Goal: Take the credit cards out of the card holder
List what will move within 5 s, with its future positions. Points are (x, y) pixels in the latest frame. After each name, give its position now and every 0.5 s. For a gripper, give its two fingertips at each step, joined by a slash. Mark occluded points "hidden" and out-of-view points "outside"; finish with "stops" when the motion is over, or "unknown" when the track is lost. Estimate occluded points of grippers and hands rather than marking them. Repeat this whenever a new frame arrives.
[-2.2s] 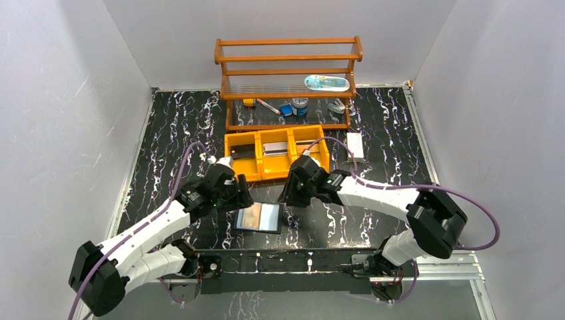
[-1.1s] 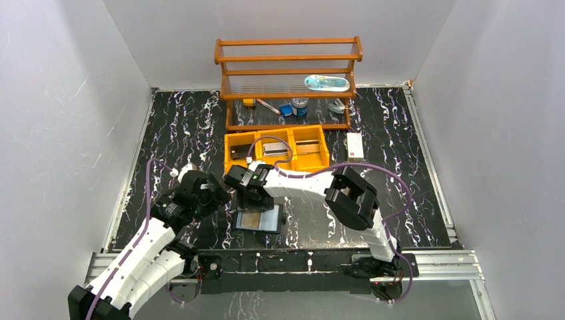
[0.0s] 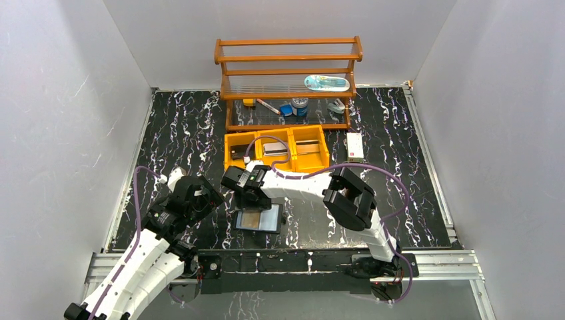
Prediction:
robot's left gripper: (202, 211)/(222, 196) (202, 211)/(222, 196) (219, 208)/(238, 197) (240, 215)/(251, 210) (249, 217)/(251, 216) stops
robot's right gripper: (243, 210)/(262, 209) (245, 211)/(260, 211) (248, 210)/(262, 212) (249, 209)/(262, 212) (249, 209)/(262, 212) (252, 208)/(265, 211) (256, 210)/(266, 212) (263, 215)/(268, 217) (265, 215)/(265, 215) (270, 216)/(270, 216) (270, 216)/(271, 217)

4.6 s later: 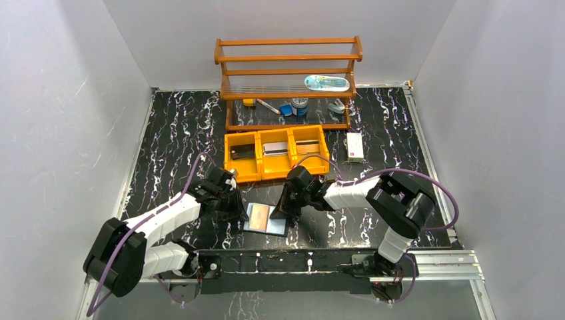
robot's left gripper: (247, 218)/(248, 218) (245, 214)/(249, 213) (226, 209)/(237, 204) (217, 209)/(234, 200) (211, 210)/(227, 198) (206, 211)/(223, 198) (206, 211)/(223, 198) (220, 207)/(237, 197) (246, 217)/(256, 213) (253, 219)/(256, 218) (257, 217)/(260, 216)
robot's right gripper: (271, 216)/(271, 216) (263, 210)/(268, 212) (256, 210)/(271, 212) (252, 211)/(270, 212) (251, 211)/(269, 211) (248, 210)/(267, 211) (250, 212)/(266, 212) (251, 209)/(266, 212) (252, 208)/(265, 212) stops

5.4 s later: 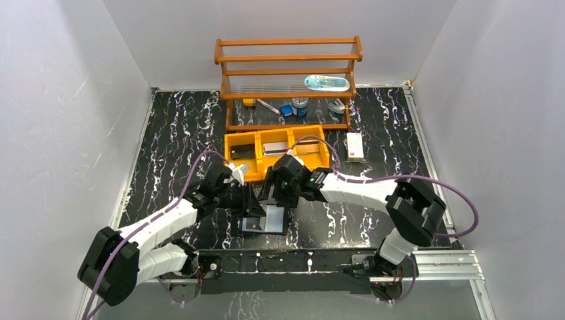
robot's left gripper: (261, 215)/(266, 214) (262, 211)/(270, 211) (248, 215)/(261, 214) (257, 214)/(269, 213) (261, 213)/(273, 212) (262, 215)/(273, 214) (262, 217)/(273, 216) (255, 214)/(268, 213) (261, 219)/(268, 217) stops
robot's right gripper: (259, 198)/(277, 204) (277, 194)/(290, 200) (272, 208)/(280, 211) (272, 213)/(279, 216) (276, 217)/(282, 220) stops

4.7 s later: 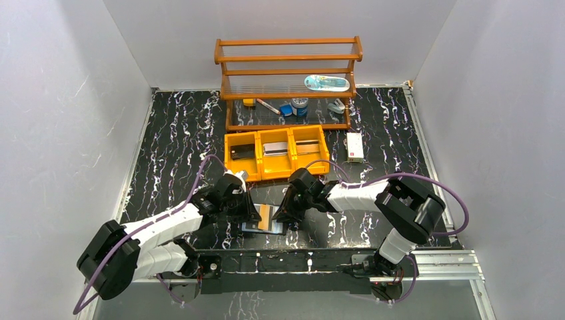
gold credit card: (266, 217) (265, 217) (264, 217) (261, 215) (254, 208) (242, 197) (239, 197) (243, 197) (249, 196) (259, 189) (266, 185)
robot's left gripper: (259, 218)/(260, 218) (258, 217)/(259, 217) (259, 218)/(262, 218) (262, 219)/(264, 218) (254, 201)/(255, 201) (238, 198)/(239, 198) (237, 201)/(238, 200) (241, 202)/(242, 202) (244, 193)/(244, 192) (259, 189)/(260, 189) (263, 187)/(263, 186)
robot's right gripper: (274, 217)/(278, 219) (275, 205)/(280, 206) (269, 214)/(274, 216) (270, 215)/(274, 217) (275, 208)/(280, 210) (256, 206)/(261, 208) (263, 213)/(269, 215) (267, 203)/(282, 207) (289, 187)/(302, 195) (298, 173)/(306, 179) (280, 179)/(283, 183)

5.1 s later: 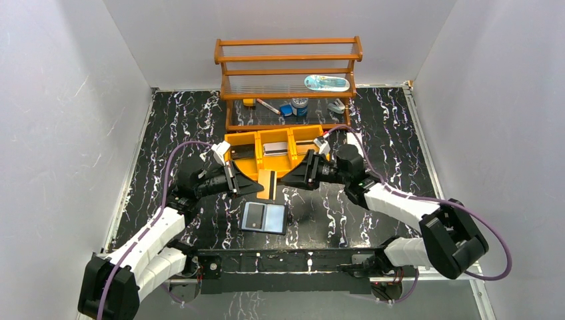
gold credit card: (267, 185) (267, 185) (267, 186) (267, 186) (275, 181) (288, 171) (307, 153) hidden hidden hidden hidden
robot's left gripper: (263, 187)/(263, 187) (264, 187)/(264, 187) (264, 188)/(264, 188) (264, 188)/(264, 188) (254, 187)/(265, 183) (219, 182)/(242, 180) (208, 182)/(233, 181) stops
robot's right gripper: (281, 179)/(285, 182) (271, 181)/(272, 183) (272, 184)/(272, 184) (270, 185)/(270, 185) (275, 185)/(275, 185) (291, 164)/(291, 164) (315, 153)/(315, 153) (311, 149)/(311, 149) (311, 141)/(311, 141) stops

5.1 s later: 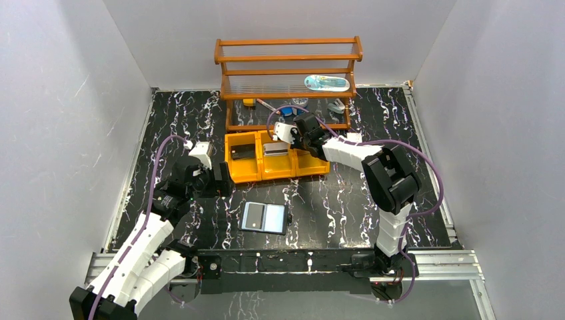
robot's left gripper: (208, 182)/(233, 183) (208, 183)/(233, 183) (208, 182)/(233, 183) (208, 182)/(233, 183) (208, 182)/(233, 183) (208, 182)/(233, 183) (208, 182)/(233, 183) (208, 182)/(234, 183) (224, 192)/(244, 189) (241, 202)/(251, 199) (245, 208)/(251, 206)
robot's right gripper: (308, 138)/(308, 138) (308, 141)/(308, 141) (309, 146)/(311, 139) (304, 140)/(311, 131) (307, 149)/(312, 149) (308, 159)/(314, 158) (307, 152)/(314, 152) (306, 145)/(316, 146) (291, 166)/(303, 168) (274, 201)/(282, 203) (266, 210)/(273, 212)

